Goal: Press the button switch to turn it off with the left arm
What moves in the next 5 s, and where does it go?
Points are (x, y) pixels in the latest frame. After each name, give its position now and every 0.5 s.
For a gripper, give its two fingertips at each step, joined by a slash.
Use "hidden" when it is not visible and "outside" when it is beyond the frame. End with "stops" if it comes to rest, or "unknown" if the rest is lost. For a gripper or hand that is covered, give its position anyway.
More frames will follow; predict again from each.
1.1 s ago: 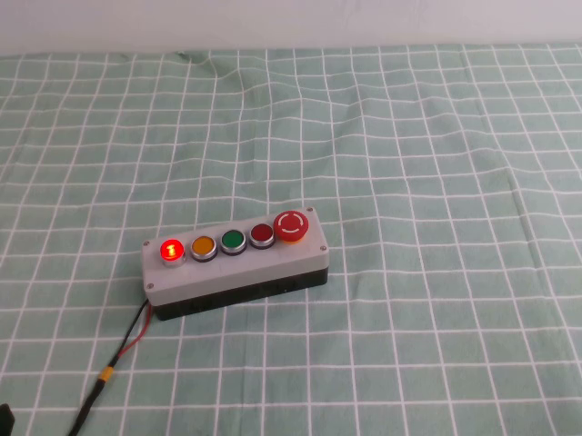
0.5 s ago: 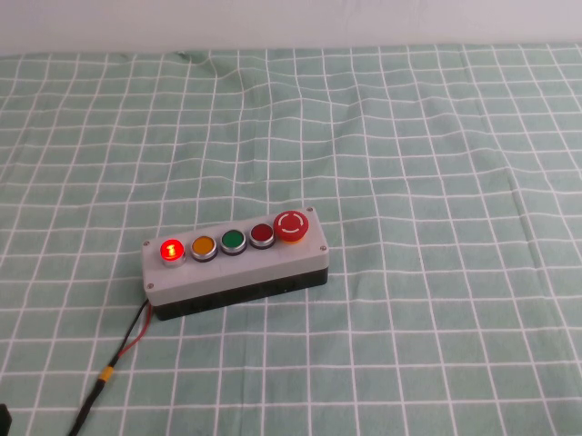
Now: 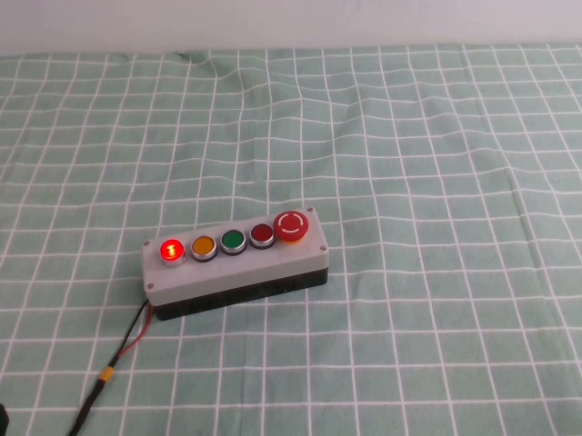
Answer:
robot's left gripper: outside outside outside outside outside outside outside (106, 194)/(106, 194) (157, 223)/(157, 223) (178, 248)/(178, 248) (155, 156)/(155, 156)

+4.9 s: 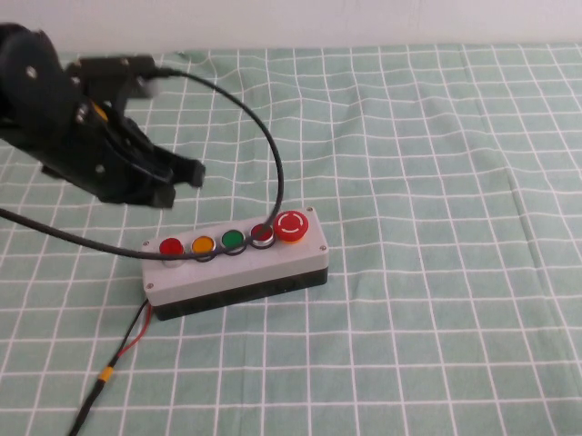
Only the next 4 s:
robot's left gripper: (169, 201)/(169, 201) outside outside outside outside (16, 293)/(16, 293) outside outside outside

